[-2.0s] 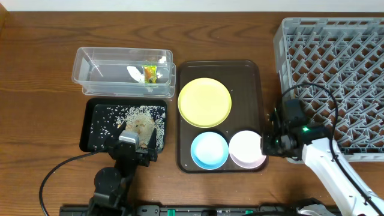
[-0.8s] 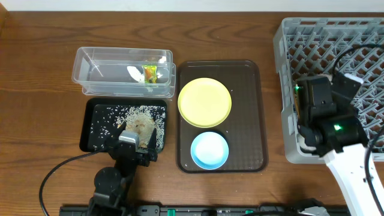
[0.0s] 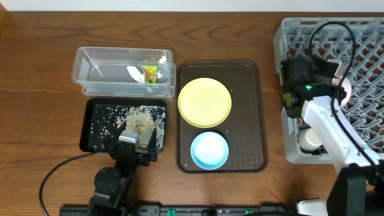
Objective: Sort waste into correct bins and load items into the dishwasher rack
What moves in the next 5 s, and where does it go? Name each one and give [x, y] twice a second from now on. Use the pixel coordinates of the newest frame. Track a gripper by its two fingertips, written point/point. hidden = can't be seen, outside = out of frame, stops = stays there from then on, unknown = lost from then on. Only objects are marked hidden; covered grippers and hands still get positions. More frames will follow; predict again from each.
pink bowl: [336, 91] [321, 94] [310, 100] [306, 103] [306, 103] hidden hidden hidden hidden hidden [306, 103]
light blue bowl: [209, 151] [209, 151] [209, 151] [211, 152] [219, 148] [262, 113] [306, 78] [328, 58] [326, 60] [323, 62] [311, 69]
robot's right gripper: [345, 94]/[345, 94] [325, 99]/[327, 99] [291, 107]/[303, 106] [228, 129]/[242, 125] [230, 154]/[232, 153] [259, 115]/[259, 115] [342, 66]/[342, 66] [339, 64]/[339, 64] [337, 61]/[337, 61] [331, 62]/[331, 62] [304, 63]/[310, 62]

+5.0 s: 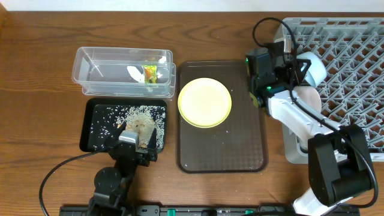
light blue bowl: [311, 69] [309, 71] [306, 71] [302, 67] [279, 69] [251, 72] [244, 74] [244, 73] [244, 73] [247, 74] [254, 72]
robot's right gripper: [304, 63]/[310, 62] [282, 65]/[291, 62] [306, 67]/[307, 67] [326, 75]/[326, 75] [315, 66]/[315, 66] [270, 74]/[285, 75] [257, 82]/[268, 86] [258, 86]/[264, 89] [256, 86]/[267, 91] [257, 79]/[265, 84] [259, 84]/[259, 84]

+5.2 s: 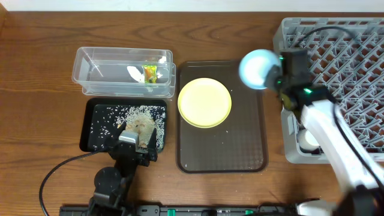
light blue bowl: [260, 69] [299, 61] [331, 57] [323, 60] [304, 64] [301, 65] stops
yellow plate: [205, 103] [205, 103] [205, 103] [205, 103] [205, 103] [205, 103] [205, 107] [237, 91] [323, 46] [367, 58] [346, 69]
robot's right gripper: [282, 74]/[282, 74] [348, 63]/[348, 63] [348, 52]/[348, 52] [319, 59]/[319, 59] [290, 60]/[304, 55] [233, 96]/[252, 90] [225, 114]/[235, 115] [252, 95]/[252, 95] [358, 58]/[358, 58] outside [342, 64]/[377, 64]

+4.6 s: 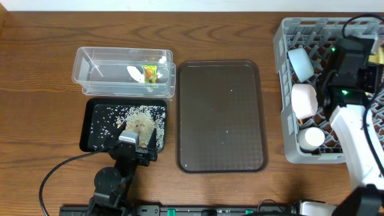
yellow plate: [373, 62] [340, 70] stops
robot's right gripper: [380, 69]/[380, 69] [333, 63]/[369, 62] [277, 82]/[318, 75] [256, 129]/[289, 108] [263, 133]/[297, 116] [257, 138]/[288, 124] [253, 135]/[283, 121] stops

